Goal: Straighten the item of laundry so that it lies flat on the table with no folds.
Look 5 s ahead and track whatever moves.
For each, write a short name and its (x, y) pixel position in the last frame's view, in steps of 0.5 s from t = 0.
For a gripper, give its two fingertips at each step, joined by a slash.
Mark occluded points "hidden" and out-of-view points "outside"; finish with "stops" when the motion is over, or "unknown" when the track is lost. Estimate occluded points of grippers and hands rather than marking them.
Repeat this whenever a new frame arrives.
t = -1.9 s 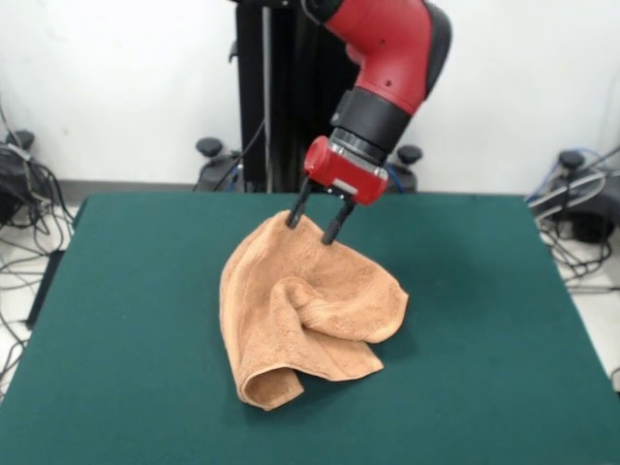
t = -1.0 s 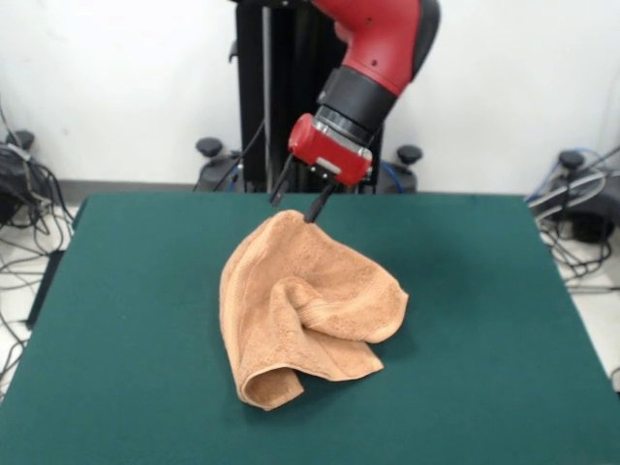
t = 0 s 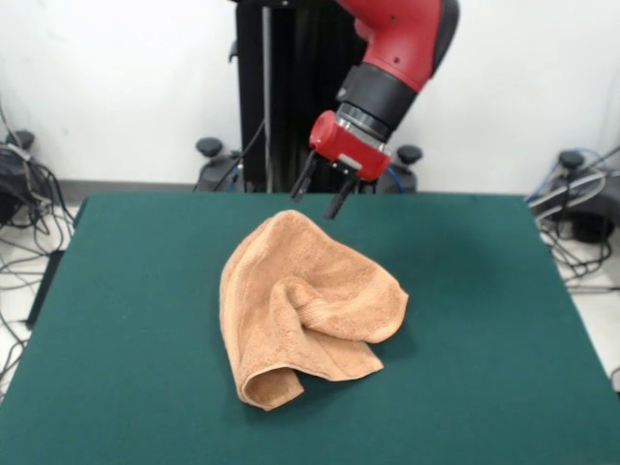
two-finger robot gripper: (294, 200)/(329, 217) (285, 203)/(318, 222) (279, 210)/(311, 228) (280, 221)/(313, 238) (291, 229)/(322, 248) (301, 224)/(333, 247) (307, 197)/(340, 216) (297, 186)/(330, 208) (291, 177)/(322, 200) (285, 173)/(314, 197) (274, 181)/(302, 206)

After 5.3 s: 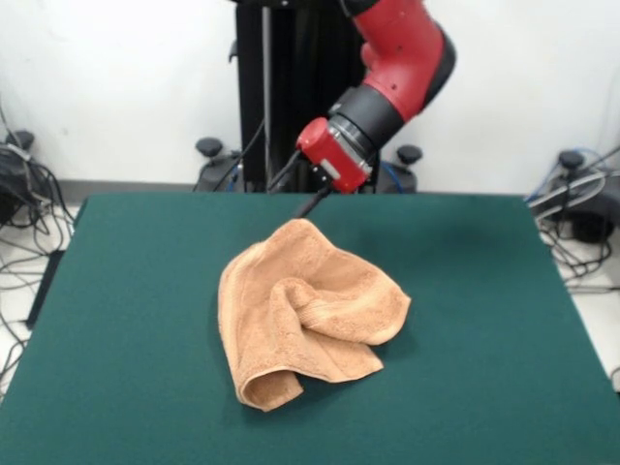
two-finger robot gripper: (268, 192)/(295, 218) (283, 203)/(308, 230) (294, 207)/(319, 234) (298, 209)/(322, 236) (298, 212)/(324, 239) (292, 213)/(318, 240) (296, 214)/(323, 241) (302, 217)/(328, 244) (306, 220)/(332, 247) (324, 220)/(351, 247) (330, 211)/(356, 238)

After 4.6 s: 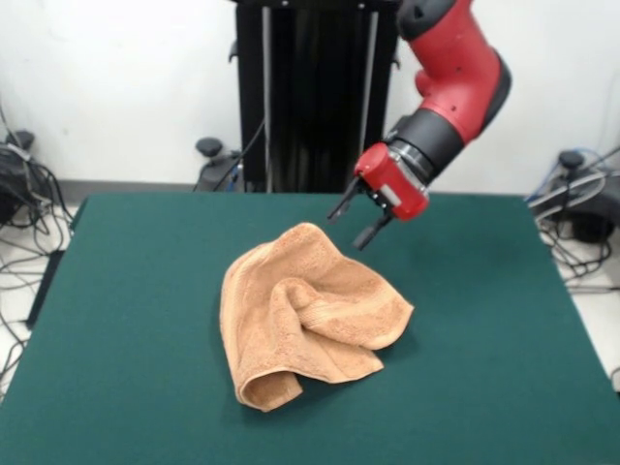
two-finger robot gripper: (329, 220)/(356, 247) (330, 208)/(356, 236) (340, 187)/(365, 214) (340, 191)/(364, 217) (327, 193)/(350, 218) (317, 196)/(340, 221) (318, 207)/(341, 234) (316, 219)/(341, 247) (313, 227)/(339, 254) (317, 228)/(343, 255) (328, 229)/(354, 255)

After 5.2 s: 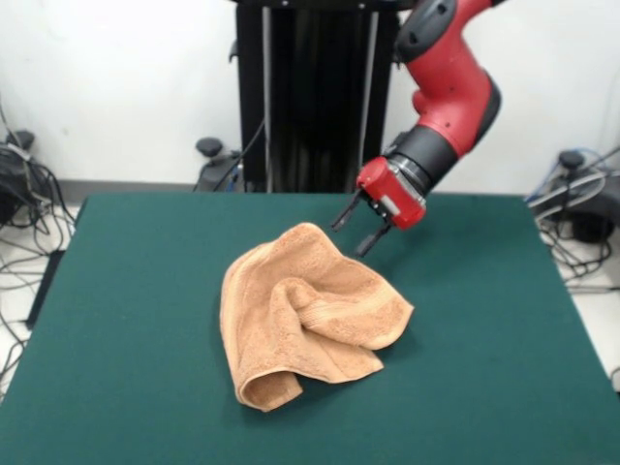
two-finger robot gripper: (332, 229)/(358, 255) (328, 228)/(354, 254) (320, 225)/(346, 251) (310, 219)/(335, 246) (304, 210)/(327, 236) (297, 204)/(320, 230) (293, 201)/(316, 228) (288, 198)/(311, 224) (281, 195)/(302, 222) (274, 198)/(296, 225) (276, 205)/(300, 232)

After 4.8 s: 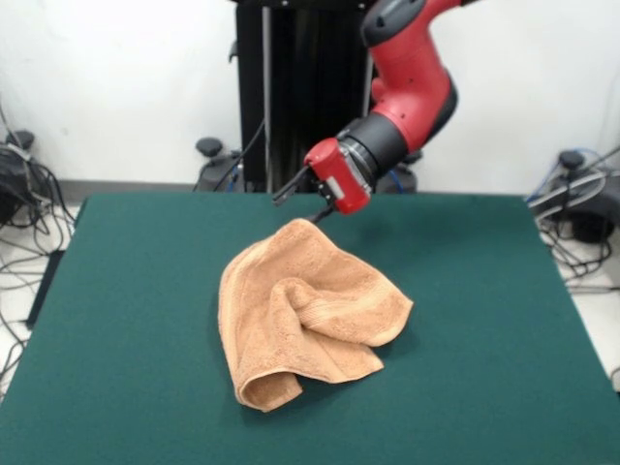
orange towel: (303, 313) (304, 314) (305, 315) (305, 316) (306, 316) (310, 313) (322, 303) (333, 294) (333, 296) (335, 297) (339, 285)
two-finger robot gripper: (274, 202)/(297, 230) (279, 209)/(303, 235) (288, 211)/(312, 237) (298, 217)/(312, 233) (302, 220)/(308, 228) (310, 216)/(317, 224) (326, 201)/(334, 209) (341, 188)/(348, 196) (346, 201)/(354, 208) (362, 217)/(369, 223) (382, 210)/(389, 215)

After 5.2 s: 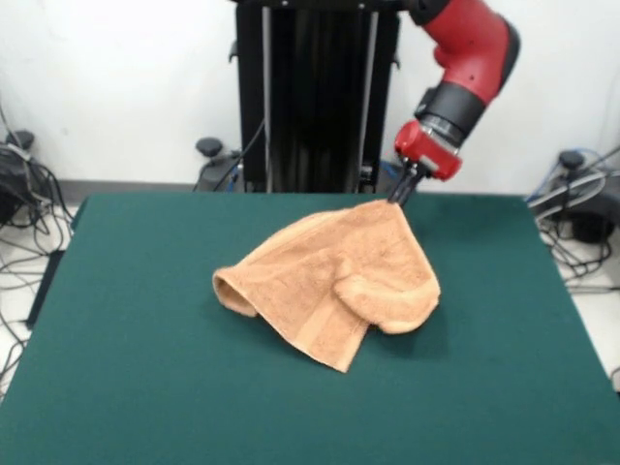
orange towel: (341, 276) (347, 265) (346, 264) (348, 262) (358, 260) (363, 260) (367, 260) (381, 261) (394, 262) (398, 262) (399, 262)
two-finger robot gripper: (389, 201)/(397, 206) (404, 191)/(414, 196) (399, 199)/(409, 204) (411, 206)/(419, 212) (426, 209)/(436, 214) (431, 209)/(440, 214) (437, 210)/(445, 215) (456, 211)/(465, 215) (473, 212)/(483, 215) (480, 212)/(489, 216) (480, 211)/(489, 215)

